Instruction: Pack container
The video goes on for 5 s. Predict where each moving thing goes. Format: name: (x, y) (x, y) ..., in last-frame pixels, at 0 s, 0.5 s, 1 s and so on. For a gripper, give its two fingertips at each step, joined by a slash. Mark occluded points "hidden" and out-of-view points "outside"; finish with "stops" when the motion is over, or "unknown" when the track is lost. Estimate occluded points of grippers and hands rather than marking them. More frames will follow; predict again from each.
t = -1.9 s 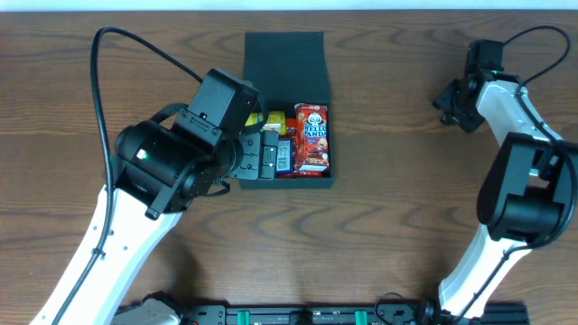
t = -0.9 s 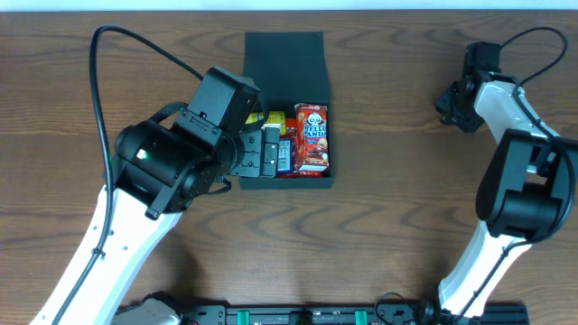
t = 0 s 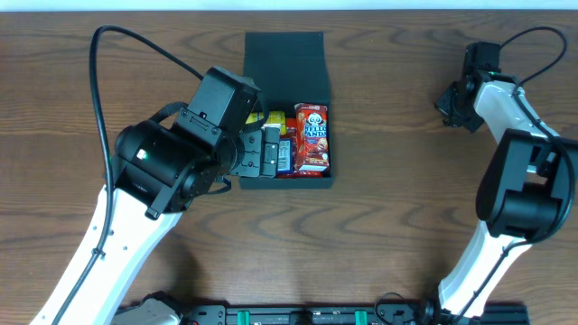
dark green box with hinged lid: (287, 111) (287, 111) (287, 111) (287, 111) (297, 112) (299, 112) (299, 112) (299, 112) (303, 112) (312, 111) (319, 112)
small dark wrapped candy: (446, 119) hidden hidden hidden hidden hidden (303, 122) (303, 122) (307, 123) (315, 126) (316, 134)
red Hello Panda carton: (312, 137) (312, 137) (312, 137) (312, 137) (323, 138) (325, 138) (325, 138) (325, 138) (327, 140) (333, 145) (338, 153)
yellow candy bottle: (265, 123) (265, 123) (265, 123) (265, 123) (275, 124) (277, 125) (277, 125) (277, 125) (281, 124) (289, 124) (291, 133)
small reddish snack can: hidden hidden (258, 156) (258, 156) (270, 158) (272, 158) (272, 158) (272, 158) (273, 157) (277, 156) (283, 167)
small blue pack with barcode: (283, 155) (283, 155) (283, 155) (283, 155) (294, 156) (296, 156) (296, 156) (296, 156) (298, 157) (301, 159) (307, 169)
red snack bag: (299, 148) (299, 148) (299, 148) (299, 148) (309, 150) (312, 150) (312, 150) (312, 150) (313, 151) (318, 155) (323, 165)
robot's left gripper: (216, 142)/(270, 148) (209, 144)/(263, 150) (150, 164)/(211, 162) (146, 170)/(208, 169) (146, 170)/(208, 169) (113, 139)/(173, 122) (203, 90)/(236, 75) (232, 94)/(254, 76) (261, 89)/(280, 72) (287, 79)/(304, 70) (289, 83)/(307, 83)
robot's right gripper: (454, 115)/(454, 115) (454, 82)/(454, 82) (297, 107)/(297, 107) (293, 124)/(293, 124) (271, 122)/(309, 126) (270, 96)/(314, 98) (357, 119)/(413, 123) (391, 119)/(447, 130) (392, 122)/(448, 133) (401, 130)/(459, 141) (418, 127)/(475, 142)

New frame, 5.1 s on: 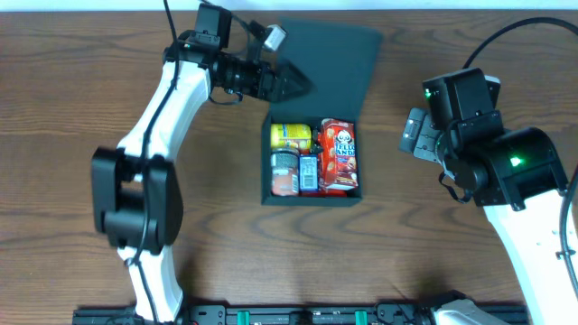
dark green box with hinged lid: (320, 112) (329, 143) (324, 173) (320, 173) stops
small dark wrapped candy: (315, 136) (330, 149) hidden hidden hidden hidden hidden hidden hidden hidden hidden
red Hello Panda carton: (340, 154) (348, 170) (345, 175) hidden hidden hidden hidden hidden hidden hidden hidden
yellow candy bottle: (291, 136) (303, 147) hidden hidden hidden hidden hidden hidden hidden hidden hidden
small reddish snack can: (284, 172) (291, 181) (291, 182) hidden hidden hidden hidden hidden hidden hidden hidden
small blue pack with barcode: (309, 172) (315, 184) (315, 185) hidden hidden hidden hidden hidden hidden hidden hidden
red snack bag: (324, 167) (332, 181) (332, 182) hidden hidden hidden hidden hidden hidden hidden hidden
robot's left gripper: (289, 86)/(309, 92) (293, 99)/(317, 114) (289, 117)/(314, 140) (241, 139)/(280, 163) (230, 211)/(273, 232) (240, 226)/(281, 241) (242, 222)/(282, 237) (224, 190)/(269, 199) (204, 180)/(247, 179) (213, 181)/(255, 181) (217, 180)/(258, 179)
robot's right gripper: (418, 126)/(475, 141) (418, 125)/(475, 141) (443, 120)/(499, 141) (427, 123)/(482, 143) (369, 170)/(417, 178) (358, 192)/(404, 198) (354, 201)/(398, 208) (364, 191)/(411, 202) (389, 179)/(433, 197) (388, 163)/(427, 182) (382, 159)/(420, 178)

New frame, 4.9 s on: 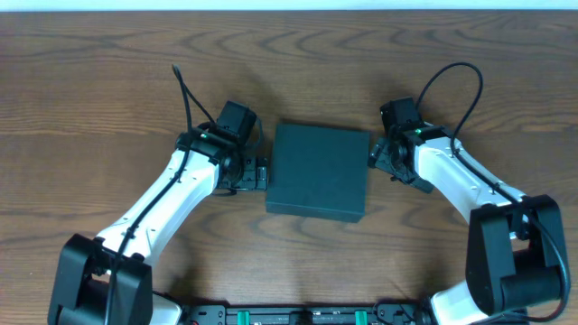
dark green box with hinged lid: (318, 172) (316, 169) (307, 170) (299, 172) (297, 174) (296, 175) stops
robot's left gripper: (216, 180)/(257, 180) (222, 186)/(262, 185) (213, 187)/(253, 184) (203, 181)/(243, 176) (203, 178)/(243, 173) (204, 176)/(244, 171) (197, 172)/(238, 167) (184, 165)/(229, 160) (181, 165)/(226, 160) (172, 188)/(224, 193) (143, 235)/(196, 241)
robot's right gripper: (382, 160)/(420, 179) (378, 151)/(415, 170) (361, 150)/(399, 167) (353, 153)/(391, 169) (356, 156)/(394, 171) (373, 143)/(412, 161) (356, 134)/(395, 150) (345, 135)/(383, 150) (373, 125)/(416, 141) (404, 178)/(457, 180) (429, 234)/(480, 231)

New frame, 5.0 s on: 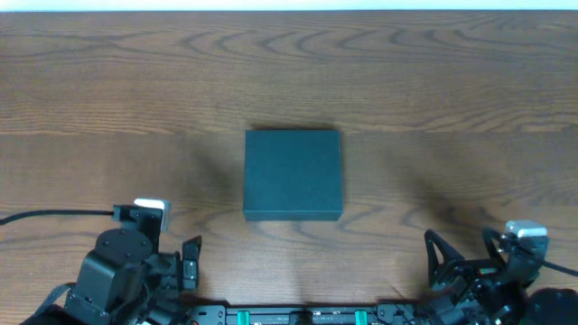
robot's left gripper: (143, 235)/(196, 241) (141, 240)/(195, 247) (141, 240)/(195, 247) (141, 240)/(195, 247) (141, 240)/(195, 247) (141, 240)/(195, 247) (144, 226)/(198, 233) (154, 239)/(201, 244) (163, 243)/(207, 248) stops
robot's right gripper: (429, 234)/(480, 231) (428, 240)/(480, 238) (425, 219)/(478, 218) (409, 230)/(457, 231) (400, 240)/(447, 237) stops

